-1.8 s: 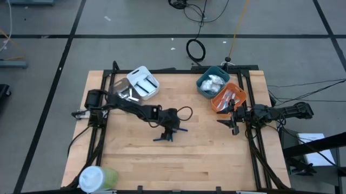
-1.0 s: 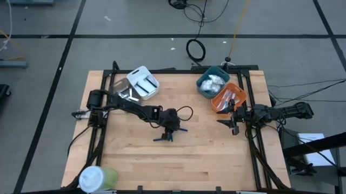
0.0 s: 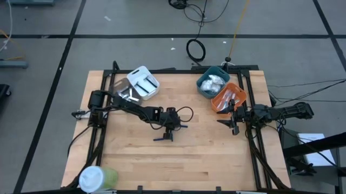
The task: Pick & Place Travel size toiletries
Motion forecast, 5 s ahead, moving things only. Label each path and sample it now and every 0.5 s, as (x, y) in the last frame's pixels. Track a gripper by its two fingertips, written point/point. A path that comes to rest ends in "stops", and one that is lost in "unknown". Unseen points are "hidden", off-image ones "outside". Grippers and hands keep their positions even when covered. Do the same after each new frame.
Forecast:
blue disposable razor: (178, 126) (178, 122) (178, 117) (174, 116) (157, 91) (139, 81) (138, 79) (142, 77) (144, 81) (146, 85) (146, 86)
robot's left gripper: (175, 126)/(175, 127) (176, 122)/(176, 123) (177, 117)/(177, 117) (174, 116)/(174, 116) (159, 92)/(159, 92) (140, 77)/(141, 77) (141, 77)/(142, 77) (139, 77)/(144, 78) (138, 78)/(146, 79) (141, 80)/(148, 82) (163, 96)/(164, 104)

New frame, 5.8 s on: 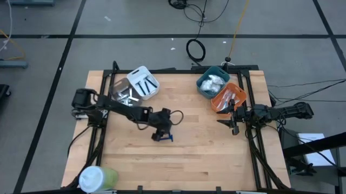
blue disposable razor: (168, 128) (171, 126) (173, 115) (176, 117) (177, 118) (177, 118) (177, 118) (178, 119) (176, 112) (172, 100) (156, 90)
robot's left gripper: (173, 123)/(169, 132) (171, 119)/(169, 127) (166, 110)/(169, 117) (168, 111)/(171, 118) (176, 114)/(175, 123) (178, 114)/(179, 122) (177, 115)/(178, 122) (177, 119)/(178, 121) (178, 118)/(178, 119) (172, 101)/(173, 102) (154, 85)/(155, 86)

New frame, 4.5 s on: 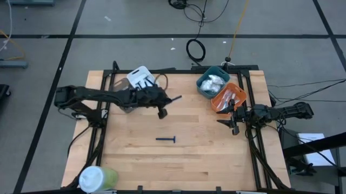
blue disposable razor: (172, 100) (156, 90) (142, 81) (140, 81) (142, 84) hidden hidden (143, 85) stops
blue disposable razor: (167, 139) (167, 139) (167, 139) (167, 139) (167, 139) (167, 139) (167, 139) (167, 139) (167, 139) (167, 138) (168, 131)
robot's left gripper: (172, 101)/(173, 102) (154, 85)/(155, 86) (144, 81)/(145, 81) (139, 79)/(142, 79) (136, 78)/(144, 79) (154, 84)/(159, 88) (164, 108)/(165, 117) (171, 129)/(169, 138) (169, 134)/(168, 142) (168, 136)/(168, 140) (172, 133)/(172, 134)

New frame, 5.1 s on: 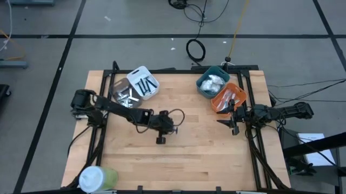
blue disposable razor: (168, 130) (163, 111) (155, 93) (143, 82) (138, 79) (139, 81) hidden hidden (140, 83) stops
robot's left gripper: (173, 131)/(173, 132) (169, 109)/(169, 110) (159, 88)/(160, 89) (145, 72)/(146, 73) (142, 73)/(143, 73) (142, 73)/(143, 74) (140, 73)/(147, 75) (151, 79)/(155, 85) (138, 84)/(139, 93) (139, 91)/(140, 100) (138, 95)/(138, 105)

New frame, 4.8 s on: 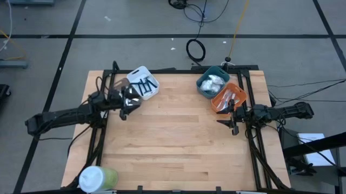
robot's left gripper: (140, 96)/(140, 105) (134, 95)/(134, 105) (130, 92)/(132, 100) stops

